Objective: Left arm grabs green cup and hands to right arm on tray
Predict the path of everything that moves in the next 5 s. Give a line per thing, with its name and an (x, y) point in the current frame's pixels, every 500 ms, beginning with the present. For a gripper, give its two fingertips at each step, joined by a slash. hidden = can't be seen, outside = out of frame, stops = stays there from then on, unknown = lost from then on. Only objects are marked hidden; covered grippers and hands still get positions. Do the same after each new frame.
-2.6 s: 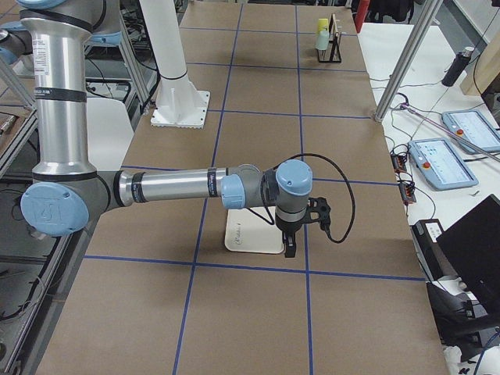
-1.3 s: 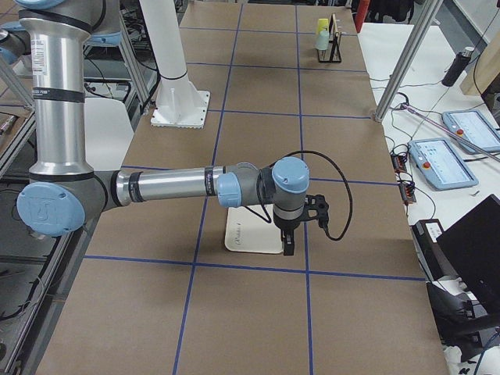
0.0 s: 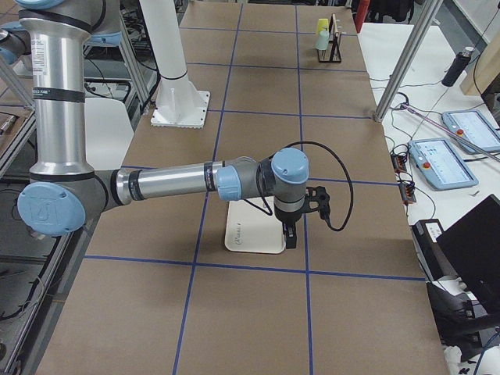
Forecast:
pale green cup: (323, 40) (323, 40) (323, 40) (323, 40) (323, 40) (323, 40) (323, 40) (323, 39) (322, 31) (322, 23) (321, 18)
robot's left gripper: outside/(309, 2) (314, 7)/(318, 14) (320, 22)/(324, 29) (320, 34)/(324, 42) (320, 36)/(324, 44) (322, 36)/(326, 44) (324, 34)/(327, 42) (325, 34)/(329, 41) (329, 26)/(332, 32) (328, 19)/(331, 24) (323, 8)/(327, 14)
robot's right gripper: (286, 219)/(290, 245) (286, 217)/(290, 243) (287, 215)/(291, 241) (288, 214)/(292, 240) (288, 214)/(292, 240) (288, 214)/(292, 240) (288, 214)/(292, 240) (289, 214)/(293, 240) (289, 213)/(293, 239) (288, 216)/(292, 242) (313, 201)/(318, 225)

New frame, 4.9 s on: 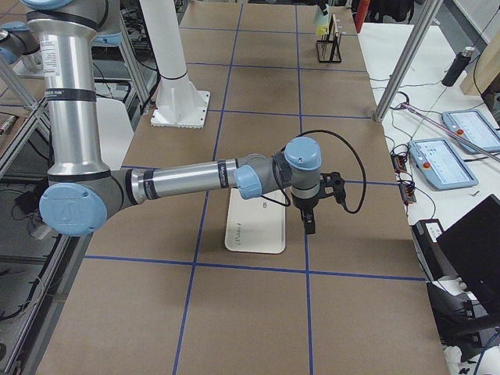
pale green cup: (321, 16) (320, 21) (319, 28) (311, 33) (297, 34) (283, 34) (280, 36) (278, 39) (277, 42) (275, 44) (273, 46)
robot's left gripper: (324, 10)/(327, 15) (324, 8)/(328, 13) (320, 25)/(326, 27) (308, 36)/(317, 33) (290, 35)/(301, 30) (279, 37)/(291, 30) (277, 37)/(290, 31) (277, 40)/(290, 34) (274, 45)/(287, 39) (272, 47)/(285, 42) (270, 49)/(283, 44)
robot's right gripper: (305, 206)/(310, 231) (327, 179)/(331, 201) (321, 132)/(320, 153) (309, 93)/(306, 115) (294, 69)/(292, 90) (283, 56)/(281, 76) (276, 52)/(275, 72) stops

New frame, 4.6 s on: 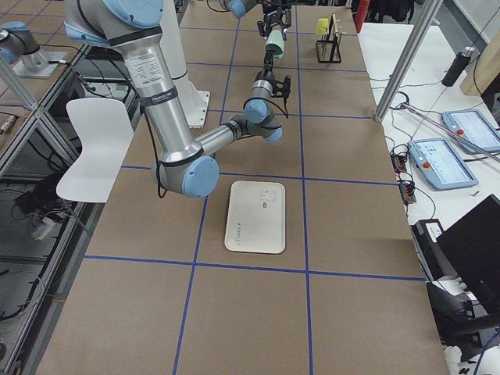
pale green cup: (274, 45) (273, 46) (272, 48) (272, 48) (273, 48) (273, 49) (273, 49) (273, 50) (275, 52) (281, 68) (289, 85)
robot's right gripper: (273, 53)/(272, 72) (273, 53)/(272, 72) (274, 53)/(273, 68) (275, 54)/(274, 67) (275, 55)/(274, 66) (276, 55)/(275, 65) (276, 57)/(275, 63) (276, 59)/(275, 61) (276, 61)/(276, 62) (278, 72)/(278, 73) (291, 95)/(291, 96)

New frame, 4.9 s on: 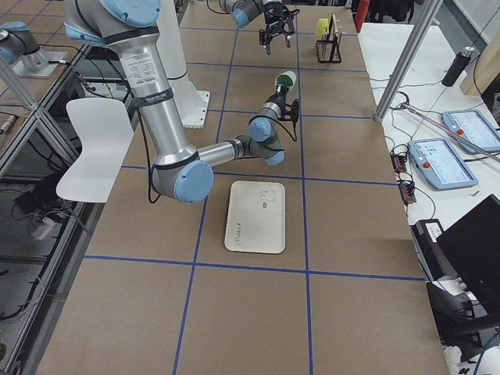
pale green cup: (286, 80) (298, 95) hidden hidden hidden (298, 175) (288, 184) (276, 196) (265, 204) hidden hidden
robot's left gripper: (270, 55)/(288, 48) (274, 55)/(289, 48) (293, 44)/(303, 39) (313, 18)/(318, 20) (318, 4)/(322, 14) (319, 4)/(322, 16) (312, 6)/(315, 17) (307, 3)/(307, 13) outside/(305, 9) stops
robot's right gripper: (287, 89)/(287, 90) (306, 111)/(306, 112) (321, 124)/(321, 125) (325, 143)/(326, 144) (323, 175)/(323, 176) (306, 180)/(306, 181) (288, 188)/(288, 188) (280, 199)/(280, 200) (270, 212)/(270, 213) (262, 218)/(262, 219) (260, 217)/(262, 224)

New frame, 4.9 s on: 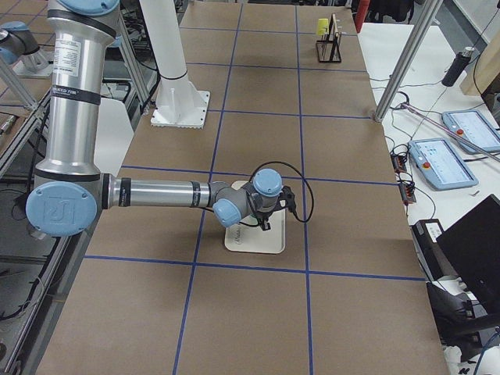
robot's left gripper: outside/(303, 6) outside/(303, 6) outside/(300, 4) outside outside outside outside outside stops
robot's right gripper: (261, 220)/(261, 223) (261, 204)/(266, 221) (270, 186)/(274, 208) (282, 200)/(287, 224) (281, 222)/(287, 249) (267, 237)/(270, 265) (265, 239)/(268, 267) (267, 238)/(269, 266) stops

